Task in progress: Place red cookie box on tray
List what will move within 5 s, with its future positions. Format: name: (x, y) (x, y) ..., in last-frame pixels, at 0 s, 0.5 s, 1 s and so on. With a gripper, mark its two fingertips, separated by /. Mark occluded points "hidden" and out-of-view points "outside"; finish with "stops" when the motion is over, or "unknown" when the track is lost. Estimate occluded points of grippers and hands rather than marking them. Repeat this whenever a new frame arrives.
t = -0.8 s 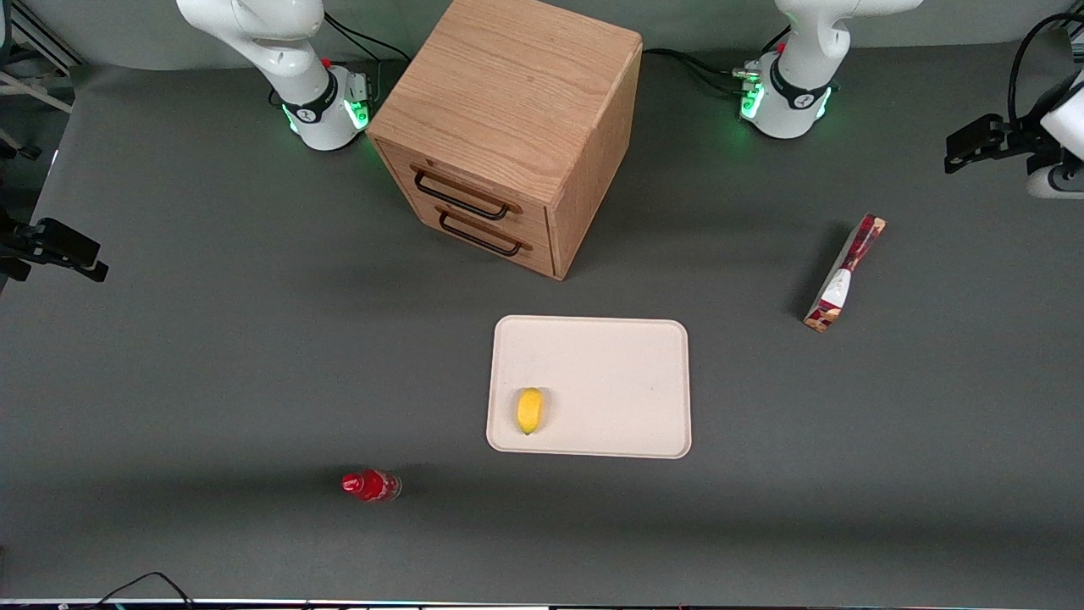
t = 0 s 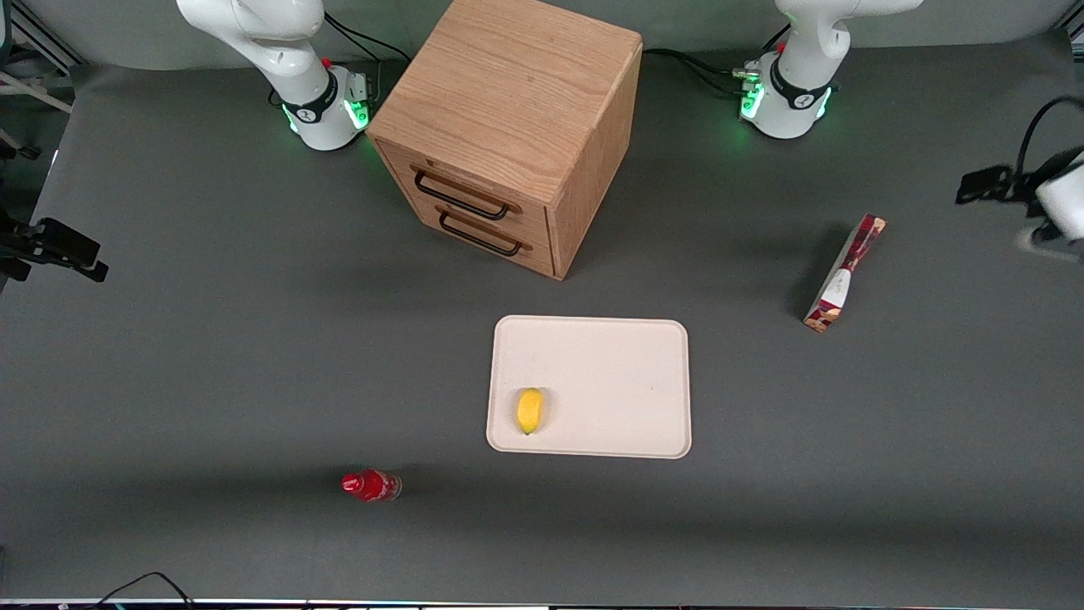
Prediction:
red cookie box: (843, 273) (843, 273) (843, 273) (845, 274) (819, 290) (773, 317) (727, 344) (705, 352) (685, 358) (671, 363) (671, 363)
right gripper: (957, 200)/(964, 180) (911, 234)/(908, 212) (865, 269)/(852, 244) (851, 280)/(836, 257) (823, 294)/(807, 276) (775, 318)/(753, 306) (727, 342)/(700, 337) (705, 349)/(678, 345) (685, 355)/(658, 352) (672, 362)/(649, 359) (719, 357)/(710, 350)

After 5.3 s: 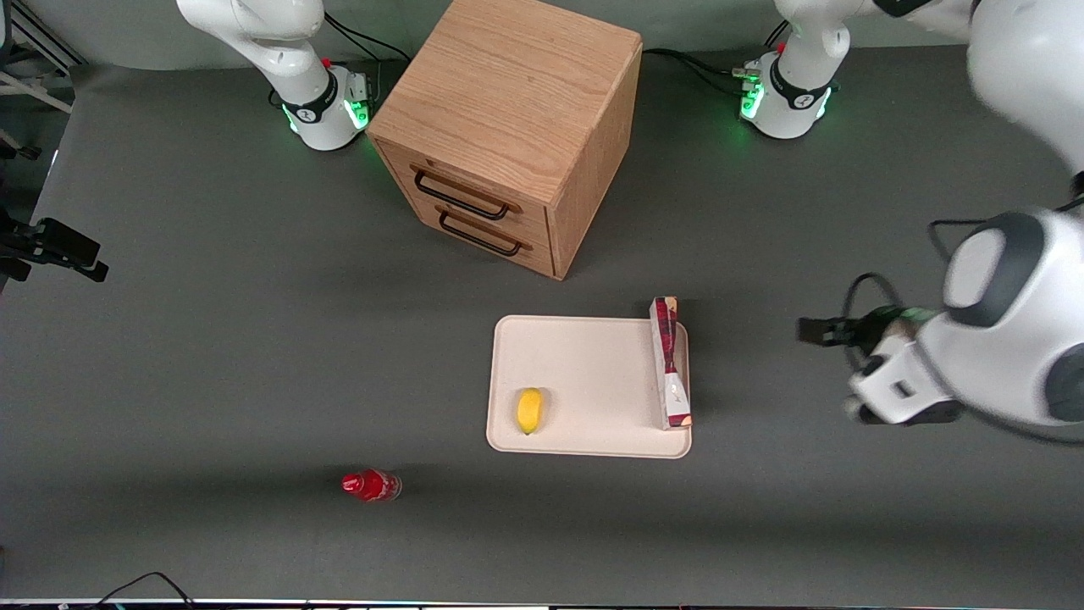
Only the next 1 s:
right gripper: (799, 337)/(799, 324) (950, 225)/(954, 209) (961, 171)/(966, 147)

